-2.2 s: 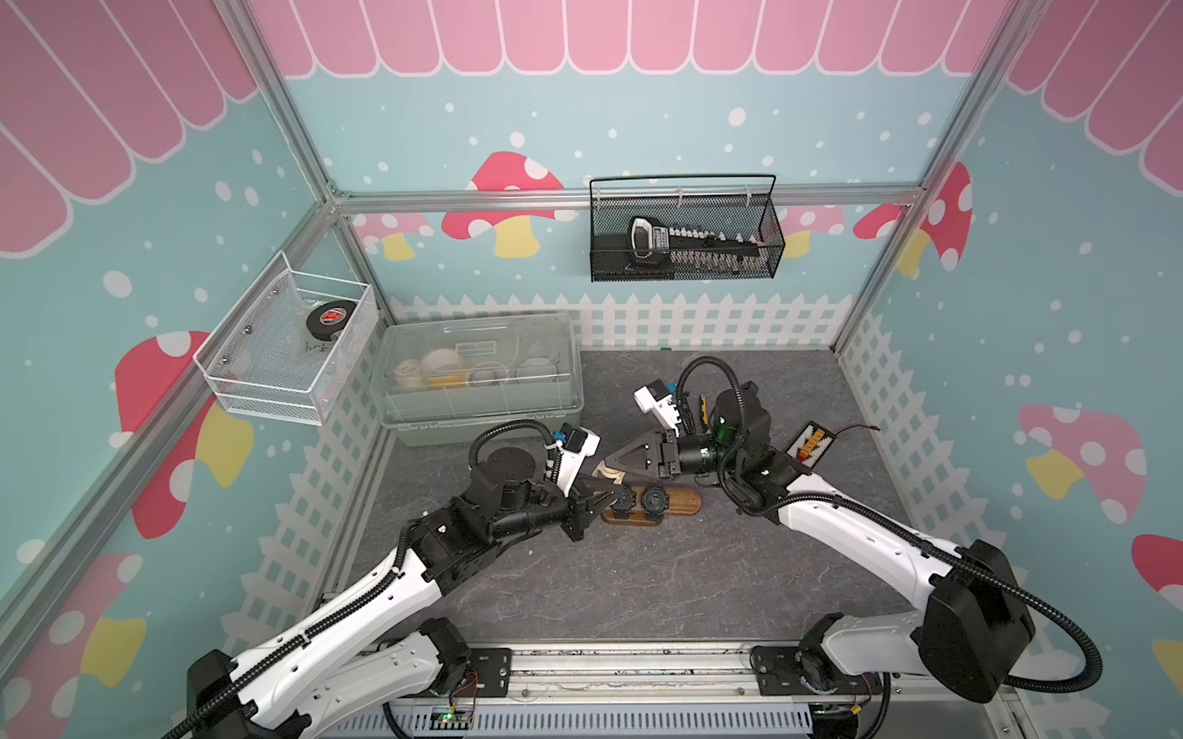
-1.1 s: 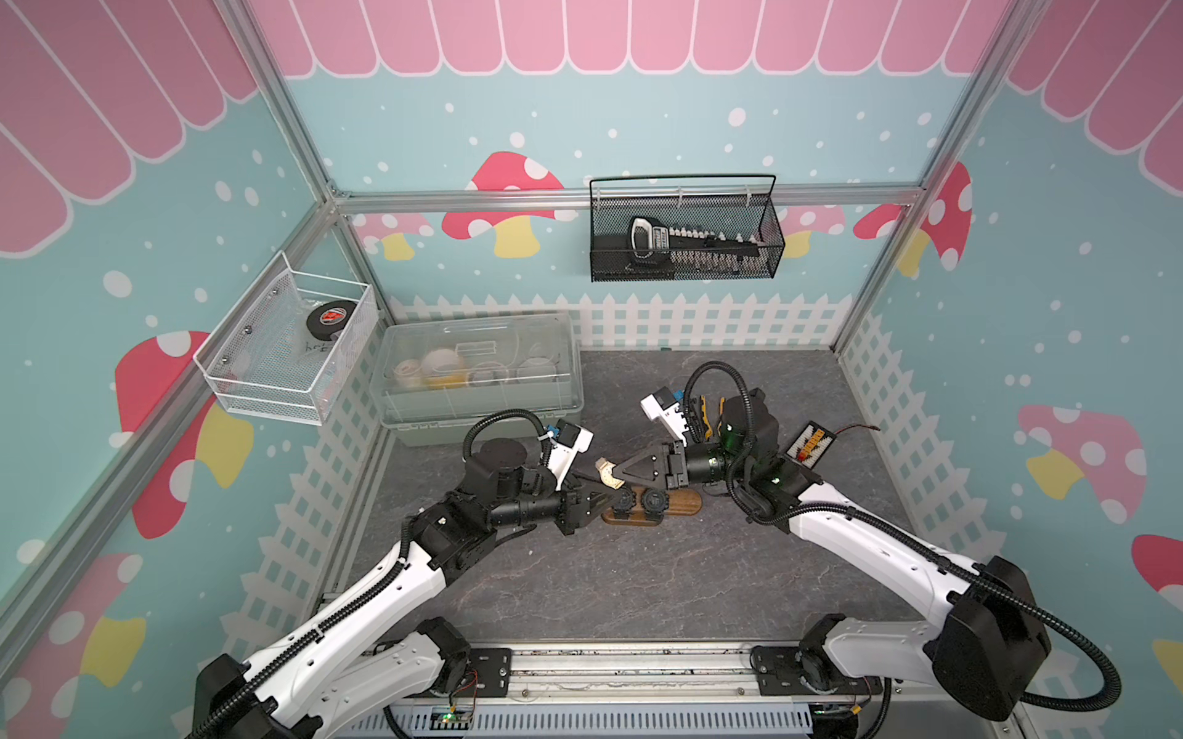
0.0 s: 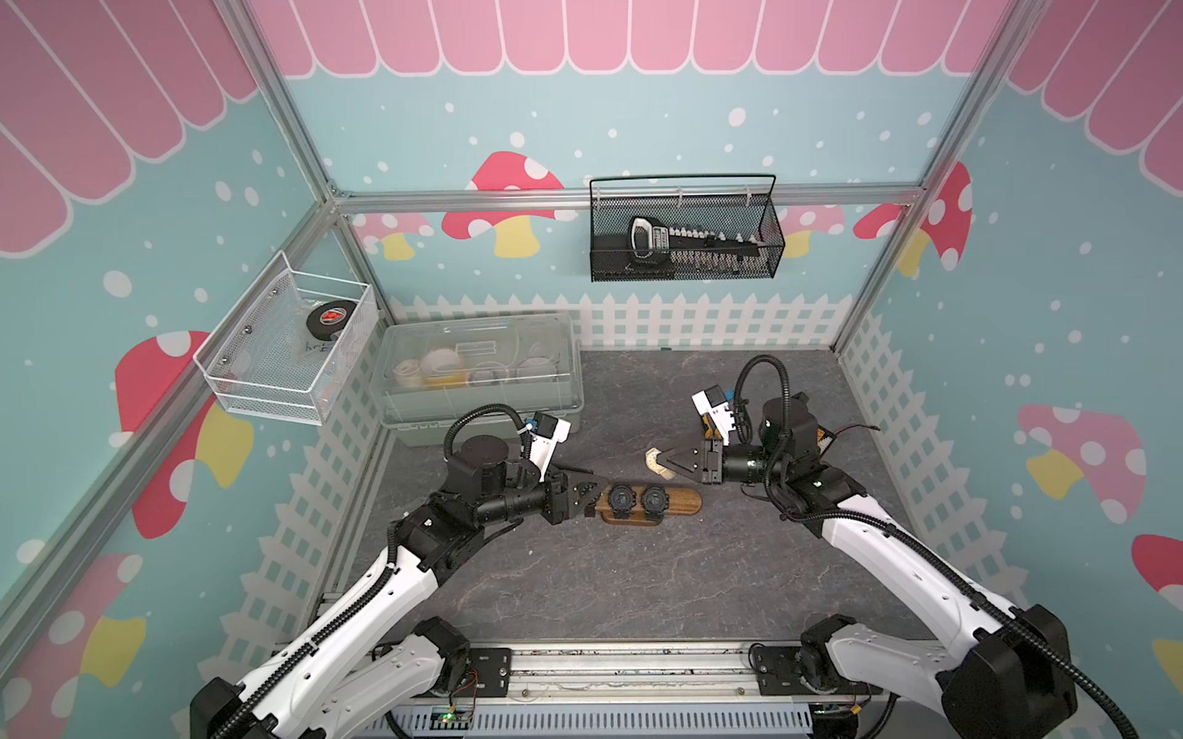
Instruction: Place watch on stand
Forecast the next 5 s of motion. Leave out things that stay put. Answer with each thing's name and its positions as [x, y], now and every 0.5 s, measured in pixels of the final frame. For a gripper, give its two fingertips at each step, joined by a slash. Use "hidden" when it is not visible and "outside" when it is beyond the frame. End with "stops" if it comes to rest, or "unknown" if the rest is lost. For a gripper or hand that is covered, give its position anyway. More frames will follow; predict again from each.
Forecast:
beige watch: [658, 464] [689, 488] [704, 490] [704, 495] [702, 499] [695, 499] [686, 499] stops
robot's left gripper: [593, 475]/[606, 483] [569, 476]/[583, 478] [553, 483]/[569, 481] stops
robot's right gripper: [658, 458]/[659, 458] [689, 478]/[689, 479] [703, 479]/[704, 480] [704, 487]/[704, 487] [704, 490]/[704, 490] [694, 491]/[694, 492] [684, 492]/[685, 493] stops

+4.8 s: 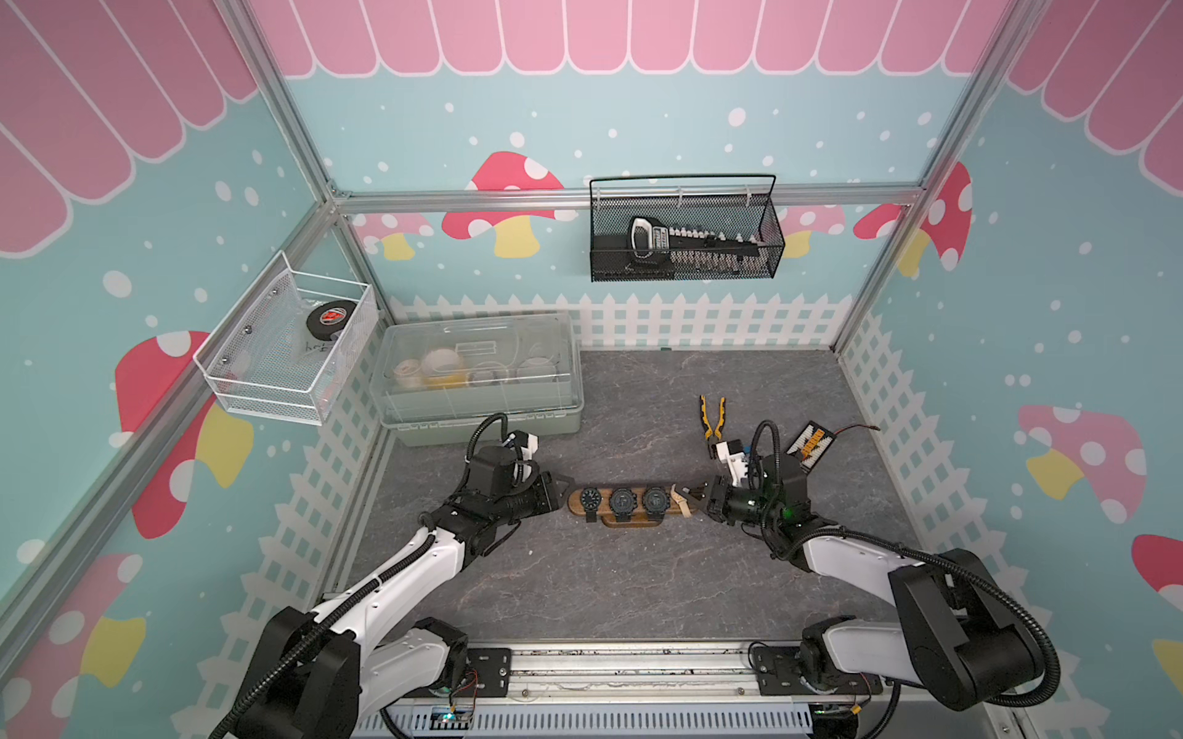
robot's left gripper: [558, 487]/[574, 483] [558, 486]/[574, 482] [557, 486]/[573, 482] [557, 487]/[572, 483] [557, 487]/[572, 483] [557, 487]/[572, 483] [550, 474]/[569, 470] [529, 446]/[569, 438] [481, 414]/[528, 404] [467, 425]/[516, 415] [432, 434]/[479, 419]
robot's right gripper: [676, 487]/[682, 493] [680, 491]/[687, 498] [683, 485]/[692, 490] [684, 485]/[685, 485] [683, 490]/[683, 490] [682, 492]/[683, 493] [691, 469]/[691, 469] [692, 429]/[728, 427] [742, 403]/[793, 404] [743, 423]/[793, 417] [753, 448]/[800, 443]

